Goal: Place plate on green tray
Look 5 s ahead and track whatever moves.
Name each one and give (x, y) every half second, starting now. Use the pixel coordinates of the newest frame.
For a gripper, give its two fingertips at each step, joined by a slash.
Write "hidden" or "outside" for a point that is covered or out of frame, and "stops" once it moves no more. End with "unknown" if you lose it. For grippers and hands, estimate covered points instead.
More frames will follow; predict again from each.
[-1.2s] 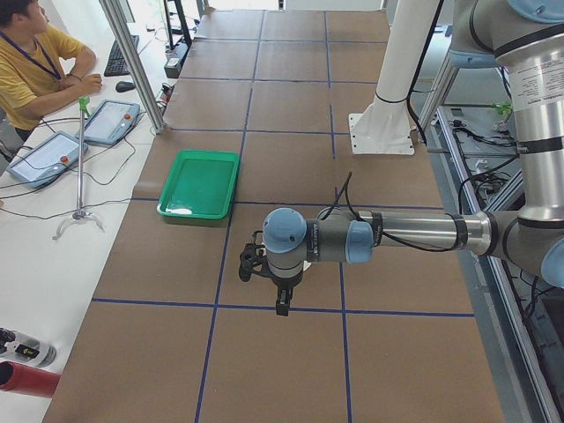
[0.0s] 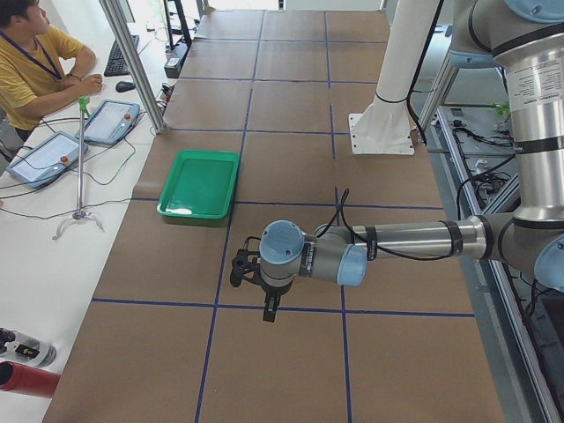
white plate with yellow utensil: hidden hidden hidden (290, 252) (290, 252) (290, 252) (287, 247) (283, 241) (257, 219) (226, 195) (204, 180)
black robot gripper: (268, 321)/(275, 293) (272, 312)/(277, 286) (276, 303)/(280, 279) (280, 294)/(282, 272) (282, 291)/(283, 273) (283, 289)/(284, 275) (282, 282)/(283, 269) (280, 274)/(281, 262) (252, 247)/(254, 236) (219, 217)/(222, 207) (196, 198)/(200, 189)

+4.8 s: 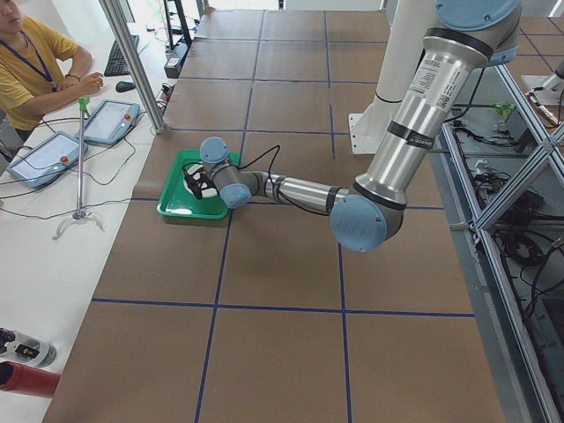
white plate with yellow utensil: (206, 180) (201, 182) (196, 183) stops
black robot gripper: (198, 198)/(202, 189) (193, 199)/(197, 189) (188, 199)/(193, 189) (194, 220)/(199, 206) (210, 260)/(215, 241) (227, 299)/(232, 275) (252, 331)/(255, 302) (272, 355)/(274, 324) (254, 332)/(259, 303) (240, 313)/(247, 285) (242, 312)/(248, 283)

